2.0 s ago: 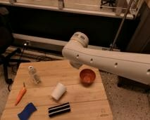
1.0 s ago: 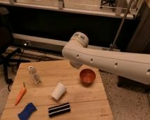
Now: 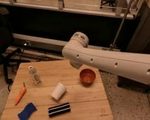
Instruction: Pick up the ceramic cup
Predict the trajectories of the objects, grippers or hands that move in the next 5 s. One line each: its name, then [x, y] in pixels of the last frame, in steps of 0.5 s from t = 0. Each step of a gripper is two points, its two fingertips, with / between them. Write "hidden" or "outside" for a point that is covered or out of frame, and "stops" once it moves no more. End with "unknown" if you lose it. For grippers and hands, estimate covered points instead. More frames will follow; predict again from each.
robot's right gripper: [78, 67]/[77, 69] [72, 72]/[69, 77] [65, 68]/[63, 81] [55, 74]/[62, 87] [54, 76]/[63, 89] [50, 82]/[65, 91] [48, 82]/[64, 90] [50, 86]/[64, 95] [48, 89]/[64, 96] [51, 90]/[66, 96] [52, 90]/[67, 96]

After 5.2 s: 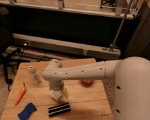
robot's right gripper: [52, 90]/[67, 96] [49, 89]/[65, 95] [52, 90]/[67, 95] [51, 88]/[66, 95] [51, 89]/[65, 95] [52, 88]/[66, 94] [53, 87]/[67, 93] [56, 88]/[64, 92] [59, 90]/[60, 90] [58, 89]/[59, 89] [58, 89]/[59, 89]

